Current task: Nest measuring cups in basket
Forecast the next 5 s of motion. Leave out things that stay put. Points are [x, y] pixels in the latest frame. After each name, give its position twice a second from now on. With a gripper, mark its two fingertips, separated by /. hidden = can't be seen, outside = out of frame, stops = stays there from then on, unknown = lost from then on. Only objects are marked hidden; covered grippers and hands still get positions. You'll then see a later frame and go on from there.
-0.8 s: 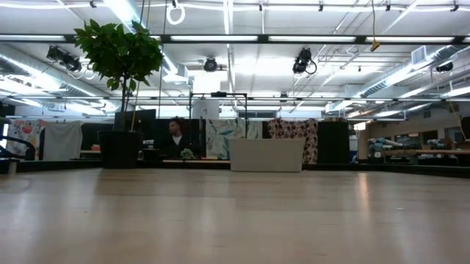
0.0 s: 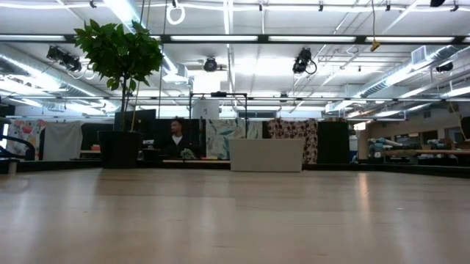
robot's left gripper: outside outside [117, 19]/[116, 12] [126, 61]/[127, 55] [130, 79]/[130, 74] stops
robot's right gripper: outside outside [360, 32]/[360, 33] [354, 60]/[353, 60] [352, 77]/[352, 77] stops

